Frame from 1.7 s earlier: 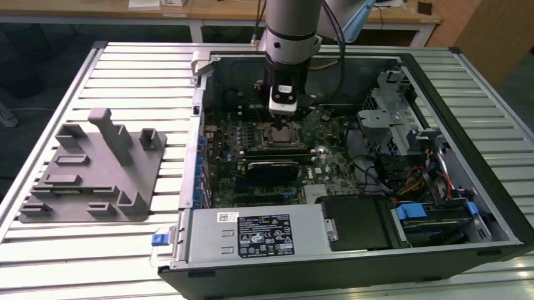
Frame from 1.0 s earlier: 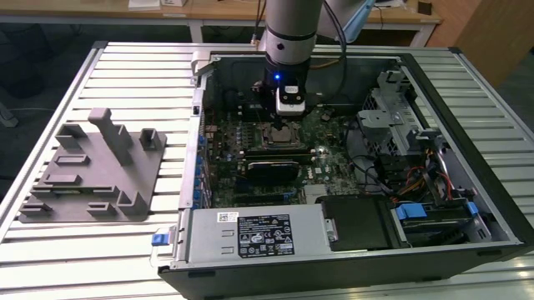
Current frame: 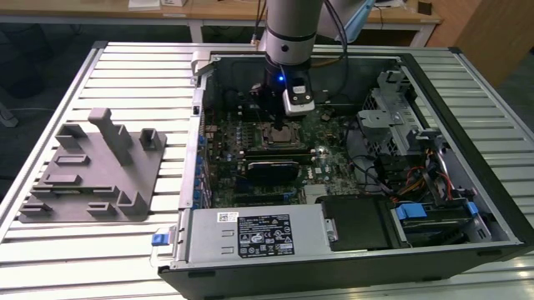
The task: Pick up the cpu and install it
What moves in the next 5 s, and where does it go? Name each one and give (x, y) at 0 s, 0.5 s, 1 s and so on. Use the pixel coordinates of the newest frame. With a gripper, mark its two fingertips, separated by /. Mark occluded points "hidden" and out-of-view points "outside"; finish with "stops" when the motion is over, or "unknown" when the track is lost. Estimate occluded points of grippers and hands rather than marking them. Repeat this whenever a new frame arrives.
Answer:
gripper: (278, 127)/(278, 127) (278, 127)/(278, 127) (278, 129)/(278, 129) (278, 130)/(278, 130) (278, 130)/(278, 130) (278, 130)/(278, 130) (276, 130)/(276, 130) (272, 131)/(272, 131) stops

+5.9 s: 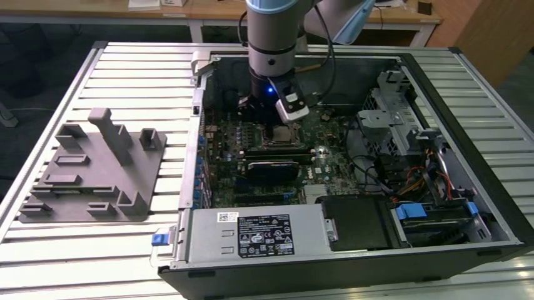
gripper: (269, 134)/(268, 134) (268, 134)/(268, 134) (268, 134)/(267, 134) (268, 134)/(267, 134) (268, 133)/(267, 133) (268, 130)/(268, 130) (268, 129)/(268, 129) (268, 129)/(268, 129) (272, 129)/(272, 129) (279, 129)/(279, 129) (282, 129)/(282, 129)

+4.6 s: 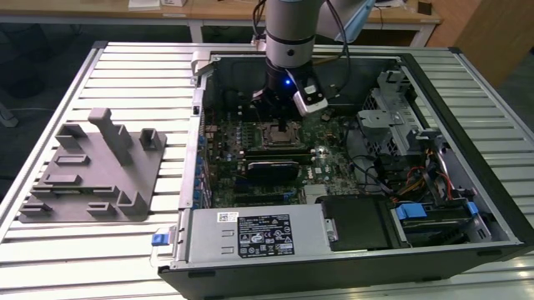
metal CPU socket lever: (279, 123) (279, 123) (279, 123) (279, 123) (279, 123) (279, 123) (279, 123) (279, 123) (276, 119) (271, 114) (266, 111)
gripper: (281, 129)/(280, 129) (282, 128)/(282, 128) (282, 128)/(282, 128) (283, 127)/(282, 127) (283, 127)/(282, 127) (282, 127)/(282, 127) (279, 127)/(279, 127) (275, 127)/(274, 127) (268, 127)/(268, 127) (263, 127)/(262, 127) (261, 127)/(261, 127)

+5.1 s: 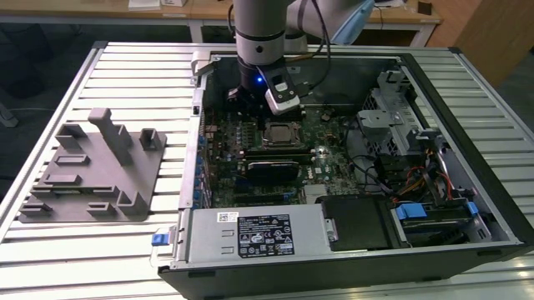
gripper: (261, 127)/(261, 127) (261, 126)/(261, 126) (261, 122)/(261, 122) (262, 119)/(261, 119) (261, 118)/(261, 118) (257, 118)/(257, 118) (251, 118)/(251, 118) (249, 116)/(249, 116) (248, 111)/(248, 111) (247, 109)/(246, 109) (246, 106)/(246, 106)

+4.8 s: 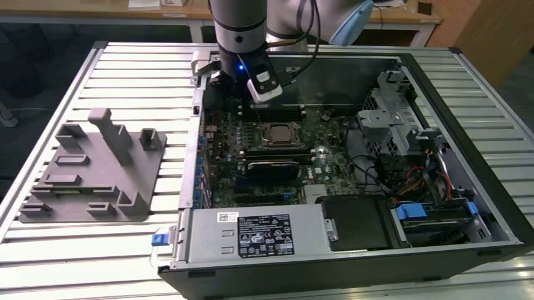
metal CPU socket lever: (256, 110) (256, 110) (256, 110) (260, 109) (266, 111) (275, 115) stops
gripper: (246, 107)/(246, 107) (246, 105)/(246, 105) (246, 105)/(246, 105) (250, 105)/(250, 105) (259, 105)/(259, 105) (267, 105)/(267, 105) (267, 105)/(267, 105) (269, 105)/(269, 105) (273, 108)/(272, 108) (275, 110)/(275, 110) (276, 113)/(276, 113)

